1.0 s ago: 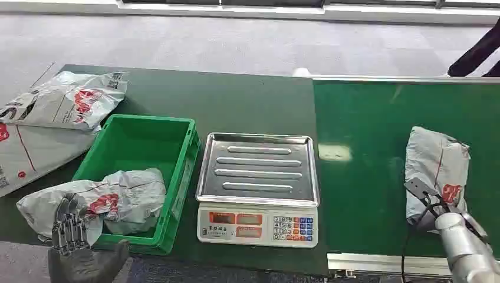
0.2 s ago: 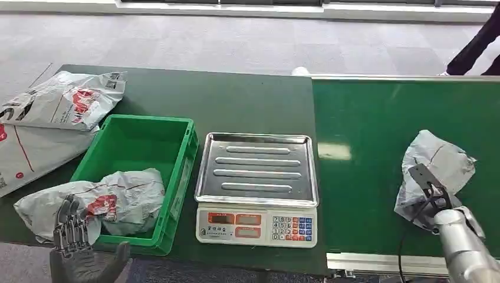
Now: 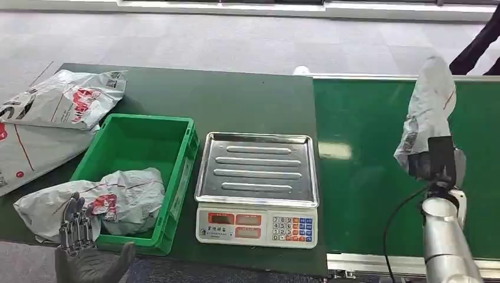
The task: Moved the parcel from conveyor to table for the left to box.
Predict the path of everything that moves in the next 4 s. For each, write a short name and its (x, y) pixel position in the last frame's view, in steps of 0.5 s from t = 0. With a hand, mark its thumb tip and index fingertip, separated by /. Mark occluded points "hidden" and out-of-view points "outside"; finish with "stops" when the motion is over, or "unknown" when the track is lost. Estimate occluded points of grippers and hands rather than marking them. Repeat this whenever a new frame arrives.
grey plastic parcel with red logo: (429, 121) (331, 107) (239, 161) (242, 167) (243, 174) stops
left robot hand: (130, 245)/(82, 199) (138, 242)/(88, 195) (141, 244)/(91, 197) (140, 249)/(89, 202) (151, 238)/(104, 184) (190, 205)/(156, 147) (241, 178)/(229, 129) (260, 175)/(250, 140) (266, 176)/(255, 150)
right robot hand: (414, 162)/(437, 141) (336, 153)/(349, 131) (264, 189)/(265, 156) (266, 199)/(264, 145) (282, 211)/(287, 149) (347, 182)/(401, 134) (402, 180)/(485, 168) (397, 178)/(489, 164) (386, 176)/(482, 153)

